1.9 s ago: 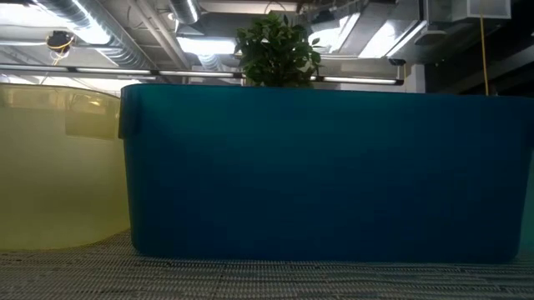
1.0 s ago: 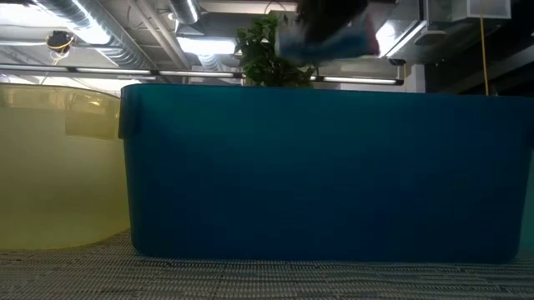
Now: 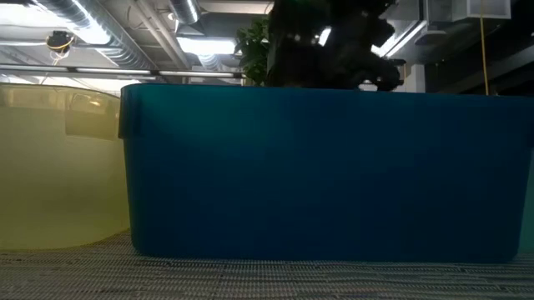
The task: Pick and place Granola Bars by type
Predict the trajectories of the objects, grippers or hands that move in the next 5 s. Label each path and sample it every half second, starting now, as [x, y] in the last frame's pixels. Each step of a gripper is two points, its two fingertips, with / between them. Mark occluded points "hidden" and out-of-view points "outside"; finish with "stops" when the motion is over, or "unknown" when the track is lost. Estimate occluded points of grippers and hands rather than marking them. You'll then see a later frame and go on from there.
robot's right gripper: [299, 156]/[298, 156] [283, 147]/[280, 150] [299, 106]/[295, 109] [324, 110]/[322, 113] [339, 157]/[336, 159] [328, 173]/[322, 172] [344, 194]/[337, 192] [335, 192]/[334, 191] [326, 177]/[326, 176] [318, 132]/[318, 133] [323, 6]/[322, 8]

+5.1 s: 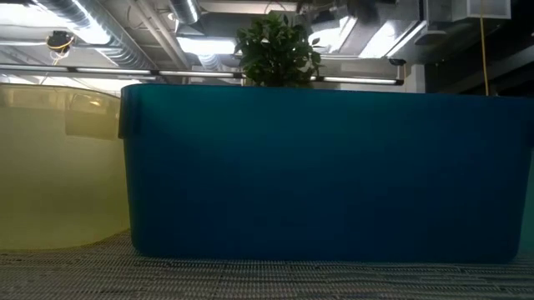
dark granola bar: [360, 7] hidden hidden [467, 12] hidden hidden hidden hidden hidden hidden hidden
robot's right gripper: outside outside outside outside [463, 45]/[463, 46] [444, 124]/[444, 125] [459, 159]/[460, 160] [439, 152]/[440, 156] [385, 97]/[382, 102] [369, 89]/[364, 99] [357, 155]/[350, 160]

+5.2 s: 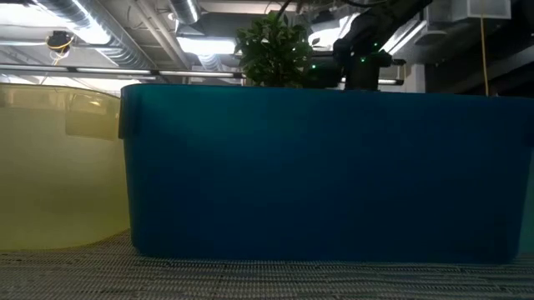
blue granola bar: hidden hidden hidden hidden hidden [394, 53] hidden hidden [329, 23] [307, 90] hidden
robot's right gripper: [352, 165]/[346, 169] [359, 181]/[351, 184] [356, 193]/[351, 192] [354, 193]/[353, 192] [363, 141]/[363, 141] [385, 55]/[385, 58] outside outside [320, 18]/[316, 25] [337, 117]/[332, 121] [309, 152]/[306, 154]

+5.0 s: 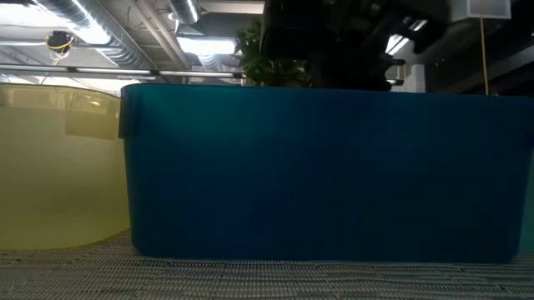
robot's left gripper: outside outside outside outside outside [199, 4]/[207, 4] [199, 6]/[207, 5] [201, 7]/[208, 6] [203, 7]/[210, 5] [203, 7]/[210, 5] [195, 13]/[202, 12]
robot's right gripper: [309, 152]/[306, 154] [304, 147]/[298, 158] [291, 92]/[291, 101] [319, 90]/[311, 95] [314, 117]/[305, 120] [310, 166]/[292, 161] [302, 173]/[284, 170] [299, 188]/[283, 185] [290, 186]/[286, 185] [271, 150]/[270, 151] [279, 122]/[278, 123]

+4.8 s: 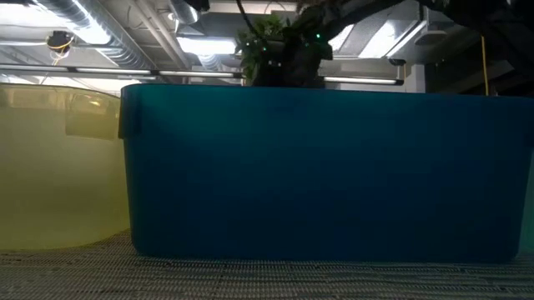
tan granola bar: hidden hidden [315, 79] [300, 16] [290, 0] hidden hidden hidden hidden hidden hidden
robot's left gripper: [199, 10]/[206, 9] [191, 12]/[197, 11] [180, 6]/[185, 3] outside outside outside outside outside outside outside outside
robot's right gripper: [272, 131]/[271, 132] [292, 108]/[291, 110] [327, 70]/[326, 72] outside outside outside outside outside outside outside outside

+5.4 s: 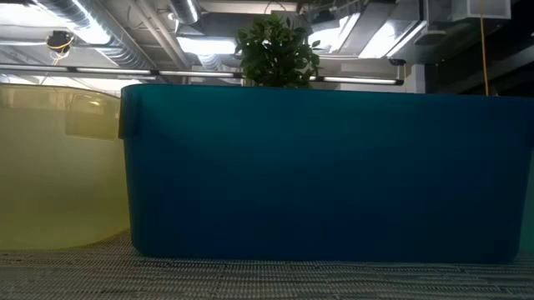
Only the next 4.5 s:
tan granola bar: hidden [140, 0] [133, 63] hidden hidden hidden hidden hidden hidden hidden
robot's left gripper: outside outside [114, 72]/[113, 72] [80, 158]/[79, 158] [71, 172]/[70, 171] [81, 135]/[66, 129] [120, 64]/[115, 57] [133, 43]/[133, 36] [134, 43]/[139, 35] [136, 42]/[142, 34]
robot's right gripper: outside outside outside outside outside outside [300, 39]/[296, 44] [279, 86]/[273, 89] [274, 139]/[260, 137] [273, 177]/[258, 171]

